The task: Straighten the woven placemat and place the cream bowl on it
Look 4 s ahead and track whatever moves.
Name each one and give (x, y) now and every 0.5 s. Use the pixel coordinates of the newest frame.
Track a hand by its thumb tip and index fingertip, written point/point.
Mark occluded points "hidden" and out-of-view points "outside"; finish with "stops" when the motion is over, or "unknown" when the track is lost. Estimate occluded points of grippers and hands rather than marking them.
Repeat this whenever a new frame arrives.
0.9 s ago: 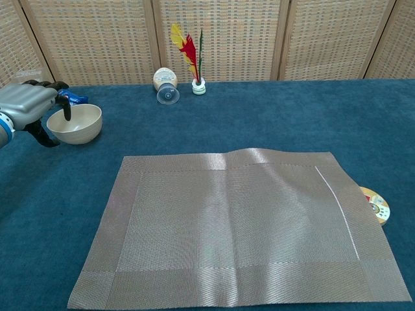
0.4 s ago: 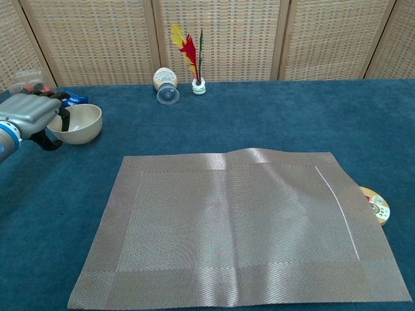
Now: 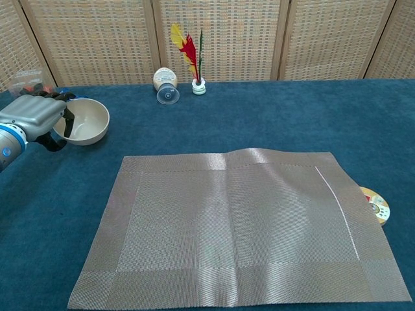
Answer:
cream bowl: (81, 122) (97, 106) (166, 124) (219, 161) (225, 184) (225, 198) (222, 198) stops
silver five-fingered robot hand: (64, 142)/(67, 136) (80, 129)/(82, 124) (137, 151)/(142, 145) (183, 186)/(189, 182) (190, 206)/(195, 202) (190, 218)/(197, 211) (168, 222)/(213, 153) (79, 183)/(118, 94) outside

